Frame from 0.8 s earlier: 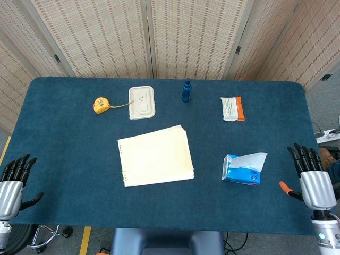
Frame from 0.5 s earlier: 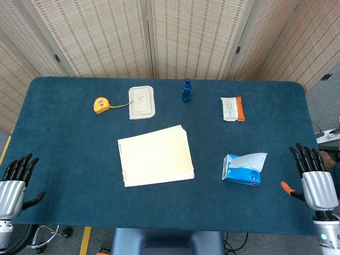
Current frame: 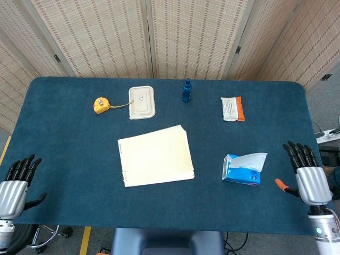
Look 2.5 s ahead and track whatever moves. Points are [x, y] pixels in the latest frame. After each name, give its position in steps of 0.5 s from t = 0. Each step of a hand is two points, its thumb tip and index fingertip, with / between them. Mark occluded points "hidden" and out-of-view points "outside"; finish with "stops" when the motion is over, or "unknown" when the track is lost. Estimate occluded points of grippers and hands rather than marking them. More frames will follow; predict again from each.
white tissue: [249, 161] [249, 161] [248, 162] [251, 163] [259, 152] [265, 163]
right robot hand: [277, 180]/[284, 146] [251, 162]/[251, 142] [237, 164]/[236, 155] [244, 165]/[242, 155] [264, 148]/[265, 143] [269, 166]/[267, 149]

